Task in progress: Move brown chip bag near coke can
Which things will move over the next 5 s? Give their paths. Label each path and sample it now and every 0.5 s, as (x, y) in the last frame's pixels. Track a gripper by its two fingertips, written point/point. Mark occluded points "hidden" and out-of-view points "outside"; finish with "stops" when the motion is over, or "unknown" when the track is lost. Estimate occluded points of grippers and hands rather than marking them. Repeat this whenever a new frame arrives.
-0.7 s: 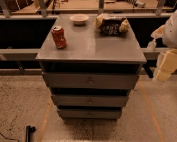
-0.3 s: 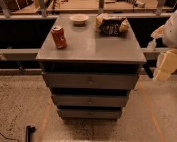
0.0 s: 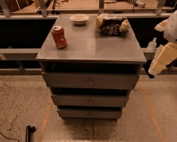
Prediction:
robot gripper with yellow fingers: (152, 73)/(151, 67) (146, 59)/(148, 54) (140, 44)/(142, 40) (134, 44)/(138, 39) (126, 40)/(130, 35) (115, 35)/(119, 30) (110, 32)/(114, 25) (115, 28)/(117, 22) (118, 26)/(119, 21) (120, 23)/(120, 20) (121, 19)/(121, 18)

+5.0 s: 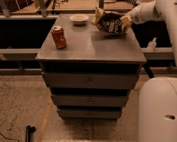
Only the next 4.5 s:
brown chip bag: (112, 22) (111, 24) (110, 27) (107, 30) (100, 33) (94, 35) (91, 36) stops
robot gripper with yellow fingers: (121, 19)/(121, 18) (120, 21)/(120, 20) (119, 23)/(119, 21) (115, 26)/(116, 24) (108, 30)/(109, 28) (102, 32)/(103, 31) (98, 32)/(99, 30) (92, 37)/(96, 30) (97, 37)/(101, 30) (103, 35)/(106, 30)

